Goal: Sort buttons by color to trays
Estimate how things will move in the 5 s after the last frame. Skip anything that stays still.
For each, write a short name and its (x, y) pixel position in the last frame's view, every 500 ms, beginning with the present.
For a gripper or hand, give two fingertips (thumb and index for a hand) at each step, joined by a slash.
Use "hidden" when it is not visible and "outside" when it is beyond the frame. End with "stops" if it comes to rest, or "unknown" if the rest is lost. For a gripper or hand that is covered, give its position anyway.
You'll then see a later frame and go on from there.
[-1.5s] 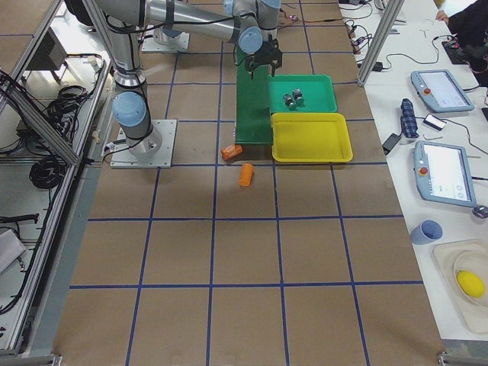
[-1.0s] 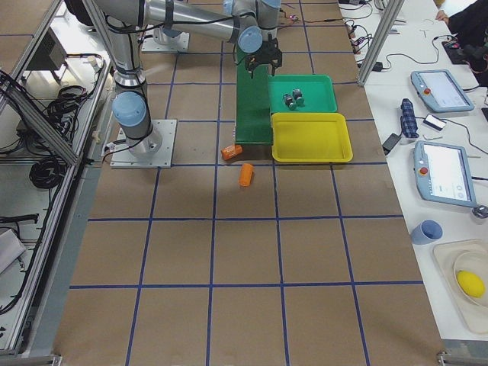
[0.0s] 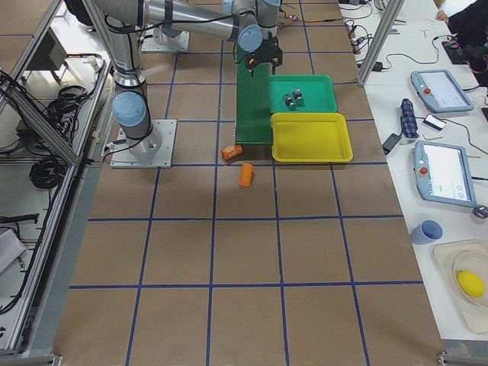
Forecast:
yellow push button: hidden hidden hidden (251, 67) (251, 69) (252, 72) (252, 74) (252, 77) (252, 79) (252, 82) (252, 84)
robot's left gripper: (268, 18)/(275, 17) (271, 15)/(278, 14) (274, 16)/(281, 16) (276, 19)/(283, 18) (275, 26)/(282, 26) (266, 31)/(273, 31) (256, 32)/(263, 32) (251, 35)/(259, 35) (250, 31)/(264, 31) (256, 20)/(272, 19) (260, 16)/(275, 14)
robot's right gripper: (273, 75)/(253, 77) (272, 75)/(253, 77) (270, 73)/(251, 74) (268, 74)/(248, 74) (267, 74)/(247, 75) (267, 74)/(247, 75) (267, 74)/(247, 75) (264, 76)/(245, 76) (266, 78)/(247, 78) (267, 81)/(248, 80) (264, 84)/(246, 83)

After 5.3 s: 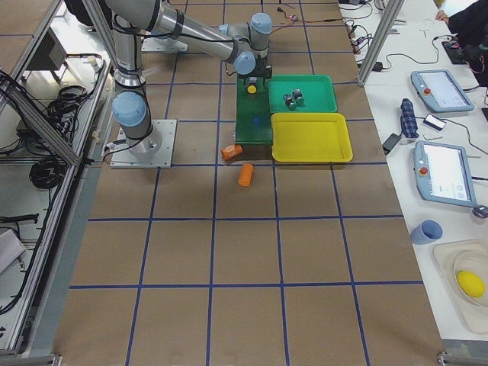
yellow push button: (252, 86) (261, 84) (271, 84) (295, 106) (296, 124) (297, 136) stops
human hand: (438, 15)/(436, 19) (438, 15)/(436, 19) (438, 14)/(436, 18) (446, 5)/(442, 9) (456, 9)/(452, 12) (465, 14)/(462, 19) (474, 24)/(473, 31) (480, 29)/(480, 38) stops
robot's left gripper: (263, 7)/(280, 6) outside outside outside outside outside outside outside outside stops
robot's right gripper: (263, 85)/(245, 85) (262, 86)/(254, 87) (277, 82)/(267, 83) (299, 103)/(289, 105) (308, 118)/(294, 122) (304, 103)/(284, 109) (281, 84)/(261, 90) (273, 83)/(252, 87) (271, 84)/(251, 89) (271, 84)/(251, 88) (271, 80)/(250, 85)

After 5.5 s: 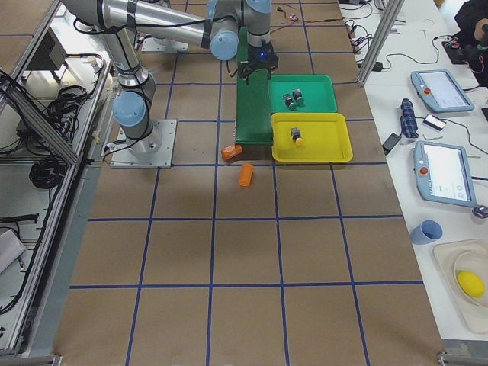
yellow push button: hidden hidden (255, 68) (255, 70) (255, 73) (255, 75) (255, 78) (255, 80) (255, 83) (255, 85) (255, 87)
human hand: (481, 28)/(481, 37) (461, 23)/(459, 31) (442, 19)/(439, 24) stops
robot's left gripper: outside outside outside outside outside outside outside outside outside stops

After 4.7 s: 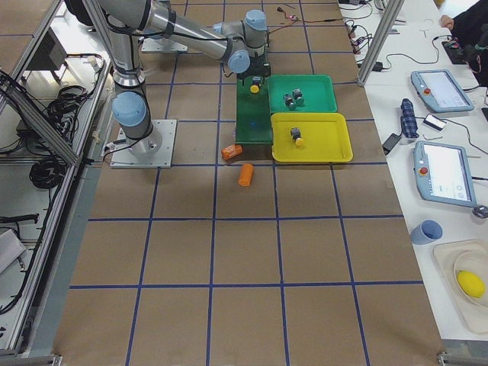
yellow push button: (255, 85) (254, 88) (266, 95) (286, 104) (305, 114) (312, 123) (311, 132) stops
robot's right gripper: (263, 84)/(244, 86) (264, 88)/(246, 89) (263, 88)/(255, 89) (284, 93)/(275, 95) (314, 110)/(305, 113) (323, 120)/(311, 125) (318, 104)/(298, 112) (291, 75)/(271, 84) (260, 60)/(247, 73) (243, 57)/(241, 73) (247, 63)/(245, 79)

